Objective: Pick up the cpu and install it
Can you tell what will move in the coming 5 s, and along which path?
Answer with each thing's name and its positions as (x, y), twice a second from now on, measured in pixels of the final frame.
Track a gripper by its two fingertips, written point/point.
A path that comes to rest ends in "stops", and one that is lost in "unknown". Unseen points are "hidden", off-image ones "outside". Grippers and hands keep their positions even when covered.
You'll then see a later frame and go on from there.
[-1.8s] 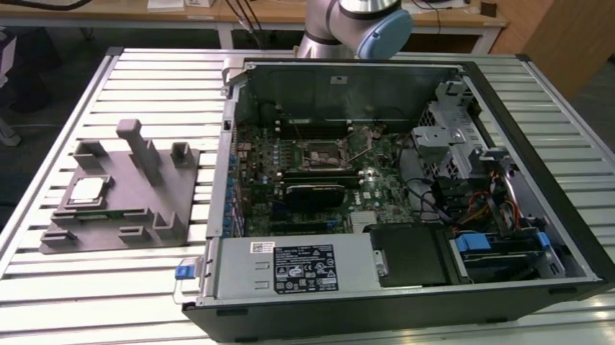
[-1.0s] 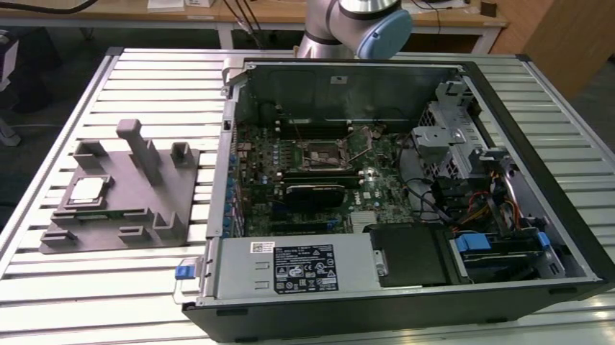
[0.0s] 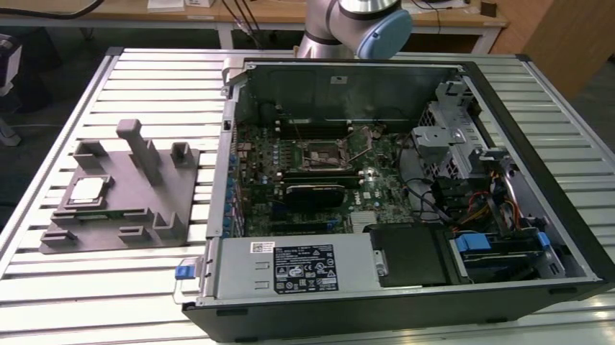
gripper: (24, 117)/(23, 117) (25, 118)/(25, 118) (26, 119)/(25, 119) (27, 120)/(26, 120) (28, 122)/(27, 122) (29, 123)/(29, 123) (30, 125)/(30, 125) (32, 126)/(31, 126) stops

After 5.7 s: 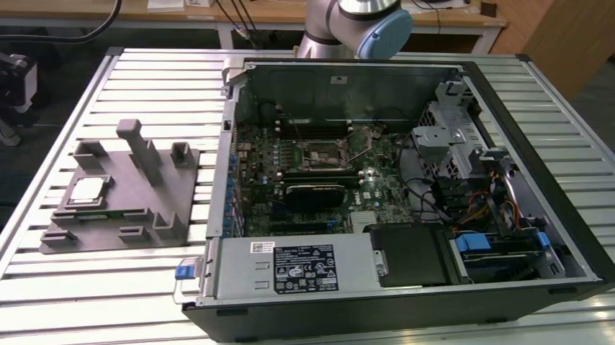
gripper: (41, 131)/(31, 131) (50, 132)/(24, 132) (54, 134)/(22, 133) (55, 136)/(24, 135) (56, 137)/(25, 136) (57, 138)/(26, 138) (58, 139)/(27, 139) (59, 140)/(28, 140) stops

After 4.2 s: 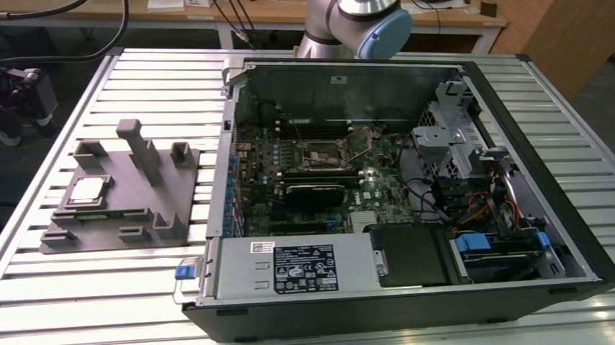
gripper: (60, 142)/(29, 141) (61, 143)/(30, 142) (62, 145)/(31, 144) (63, 147)/(33, 147) (66, 149)/(35, 150) (69, 151)/(38, 152) (71, 153)/(41, 154) (74, 154)/(40, 155) (79, 153)/(33, 155) stops

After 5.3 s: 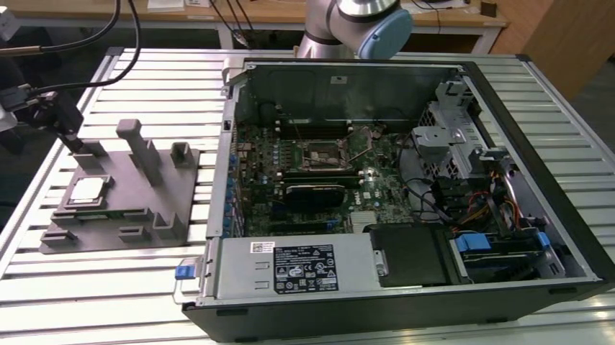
gripper: (83, 155)/(33, 157) (84, 156)/(35, 158) (85, 157)/(36, 159) (86, 158)/(37, 160) (87, 160)/(38, 162) (89, 163)/(41, 164) (93, 167)/(46, 168) (96, 172)/(49, 173) (98, 176)/(52, 177) stops

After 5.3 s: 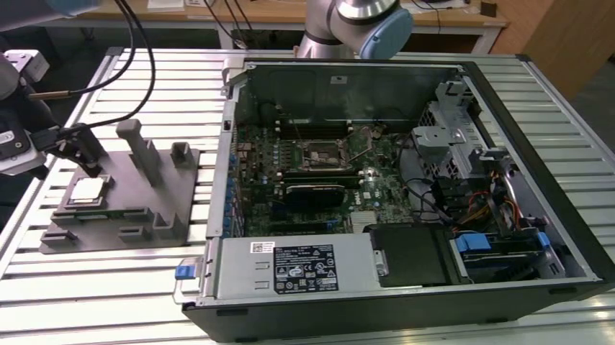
gripper: (101, 179)/(56, 181) (102, 182)/(57, 183) (104, 184)/(60, 185) (106, 186)/(63, 188) (108, 188)/(64, 189) (110, 190)/(67, 191) (111, 191)/(69, 192) (112, 192)/(73, 193) (112, 192)/(74, 194) stops

